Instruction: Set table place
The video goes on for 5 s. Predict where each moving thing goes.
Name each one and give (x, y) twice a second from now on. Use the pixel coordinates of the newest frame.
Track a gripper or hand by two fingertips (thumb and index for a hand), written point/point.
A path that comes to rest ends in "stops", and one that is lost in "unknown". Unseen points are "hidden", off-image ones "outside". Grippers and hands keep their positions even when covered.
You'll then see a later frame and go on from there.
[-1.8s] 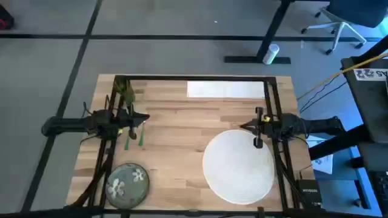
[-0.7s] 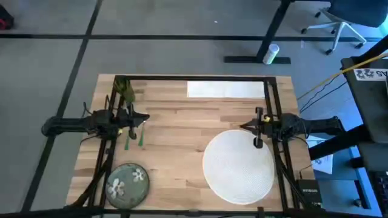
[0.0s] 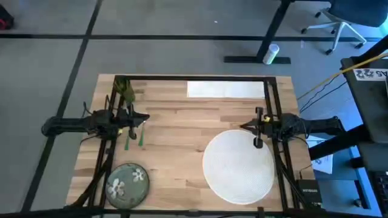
left gripper: (150, 116)/(150, 116) (150, 116)/(150, 116) (150, 116)/(150, 116) (150, 116)/(150, 116) (148, 111)/(148, 111) (151, 102)/(151, 102) (167, 97)/(167, 96) (184, 93)/(184, 91) (194, 94)/(194, 92) (197, 94)/(197, 92) (193, 104)/(196, 103)
human hand: outside outside outside outside outside outside outside outside (169, 208)/(169, 196) (170, 207)/(173, 196) (164, 215)/(167, 209)

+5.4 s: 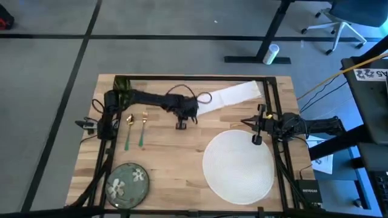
white paper napkin: (223, 100) (219, 105) (217, 111) (214, 117) (212, 123) (210, 127) (208, 131) (205, 134) (197, 133) stops
left gripper: (195, 123)/(197, 124) (196, 128)/(197, 128) (195, 135)/(196, 135) (195, 142)/(196, 142) (194, 149)/(195, 148) (193, 155)/(194, 154) (191, 161)/(193, 160) (189, 164)/(191, 163) (181, 160)/(183, 158) (178, 160)/(180, 158) (175, 162)/(178, 160)
right gripper: (240, 120)/(240, 121) (239, 121)/(239, 122) (239, 116)/(238, 117) (238, 111)/(237, 113) (235, 107)/(235, 109) (228, 106)/(228, 108) (220, 104)/(221, 108) (211, 103)/(213, 108) (201, 105)/(204, 110) (203, 103)/(207, 108) (202, 101)/(206, 106)

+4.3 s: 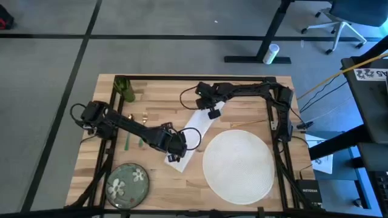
left gripper: (179, 159)/(181, 157) (177, 161)/(179, 159) (174, 163)/(176, 161) (175, 166)/(177, 164) (183, 167)/(185, 165) (181, 162)/(182, 159) (178, 156)/(180, 153) (182, 126)/(183, 123) (189, 110)/(189, 108) (195, 106)/(196, 104) (194, 105)/(196, 103)
right gripper: (203, 104)/(207, 109) (203, 102)/(206, 107) (202, 100)/(206, 105) (202, 99)/(206, 104) (201, 100)/(205, 104) (200, 100)/(204, 104) (200, 99)/(204, 104) (204, 105)/(207, 109) (211, 120)/(213, 123) (211, 123)/(214, 126) (211, 123)/(213, 127)

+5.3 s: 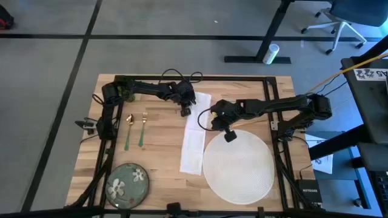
left gripper: (193, 105)/(196, 104) (188, 108)/(190, 106) (184, 109)/(186, 108) (186, 107)/(188, 106) (185, 108)/(186, 107) (181, 110)/(182, 108) (178, 127)/(179, 123) (173, 143)/(175, 138) (167, 152)/(169, 148) (166, 155)/(167, 150) (165, 156)/(167, 151)
right gripper: (212, 123)/(214, 127) (212, 123)/(214, 127) (212, 124)/(215, 127) (212, 124)/(215, 127) (212, 123)/(214, 127) (211, 131)/(214, 135) (208, 149)/(212, 155) (200, 160)/(207, 169) (191, 165)/(199, 175) (189, 166)/(197, 175) (189, 165)/(196, 173)

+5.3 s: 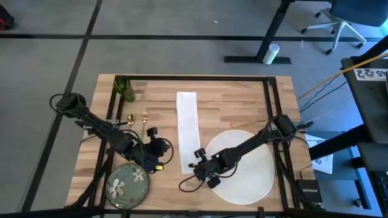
white paper napkin: (189, 132) (188, 133) (189, 128) (190, 121) (188, 116) stops
right gripper: (189, 165)/(195, 172) (184, 166)/(187, 168) (181, 155)/(183, 157) (178, 139)/(179, 141) (175, 115)/(176, 117) (176, 98)/(177, 100) (179, 96)/(180, 97) (181, 95)/(182, 97) (183, 94)/(184, 96) (184, 94)/(186, 98) (186, 94)/(188, 99)

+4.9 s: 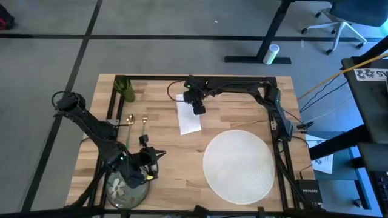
white paper napkin: (189, 114) (189, 114) (189, 114) (186, 123) (184, 132) (183, 137) stops
right gripper: (185, 94)/(187, 99) (188, 93)/(192, 99) (184, 114)/(187, 118) (182, 122)/(185, 126) (180, 131)/(183, 135) (178, 133)/(182, 137) (179, 125)/(182, 129) (179, 117)/(182, 122) (178, 117)/(182, 122) (177, 119)/(181, 123) (173, 116)/(177, 121)

